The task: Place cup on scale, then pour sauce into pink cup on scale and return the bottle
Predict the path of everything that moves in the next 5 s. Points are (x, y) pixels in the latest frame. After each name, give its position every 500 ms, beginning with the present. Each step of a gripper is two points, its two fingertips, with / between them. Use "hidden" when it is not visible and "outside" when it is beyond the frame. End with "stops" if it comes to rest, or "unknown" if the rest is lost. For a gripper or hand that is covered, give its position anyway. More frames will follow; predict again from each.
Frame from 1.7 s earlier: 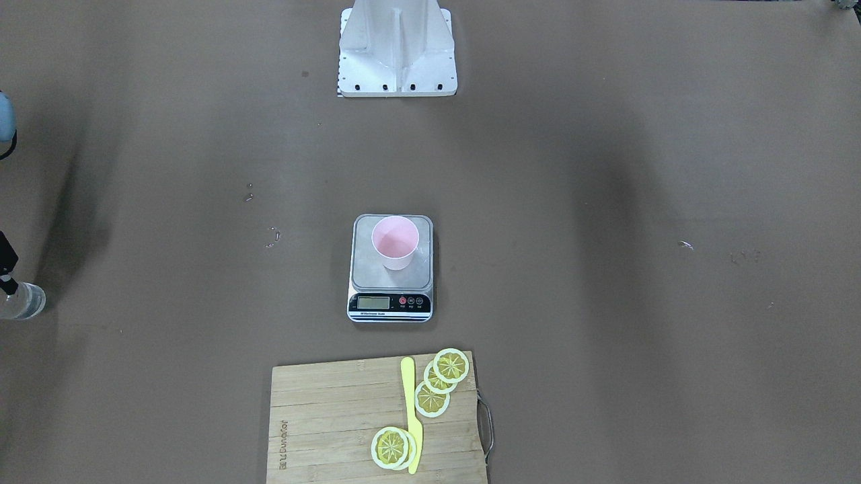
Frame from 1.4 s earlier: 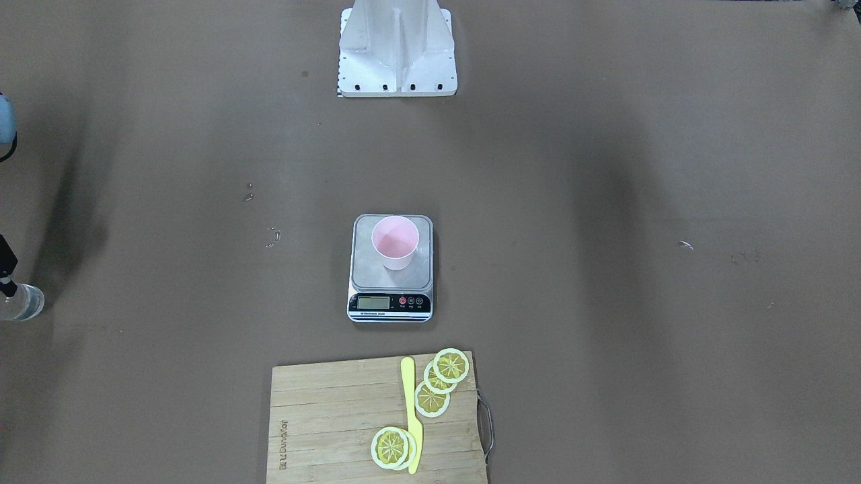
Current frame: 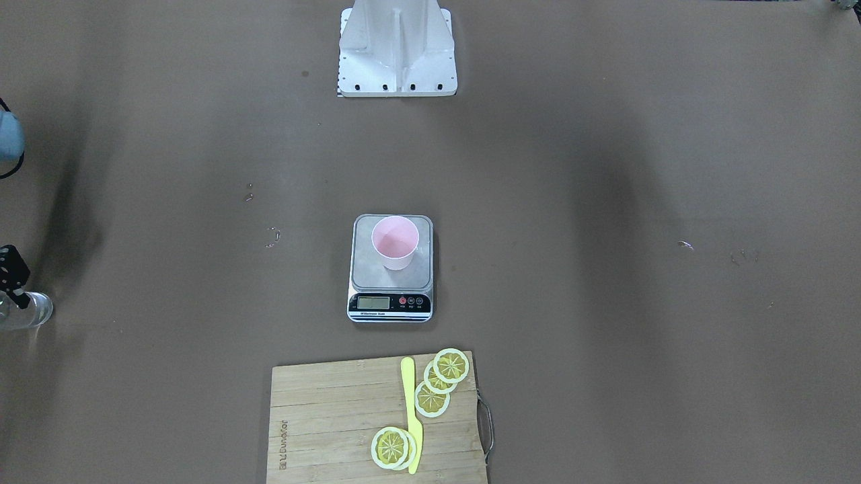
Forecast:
robot's right gripper: (32, 306)/outside (34, 305)/outside (33, 304)/outside (31, 300)/outside (31, 298)/outside (31, 299)/outside (31, 299)/outside (30, 300)/outside (32, 299)/outside (37, 293)/outside (27, 276)/outside

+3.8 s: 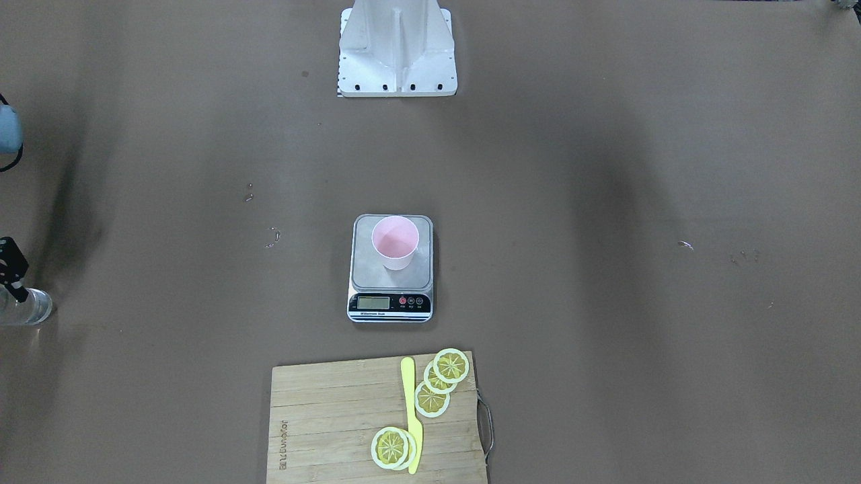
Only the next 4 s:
robot's right gripper: (31, 299)/outside (37, 293)/outside (34, 288)/outside (16, 251)/outside outside outside outside outside outside

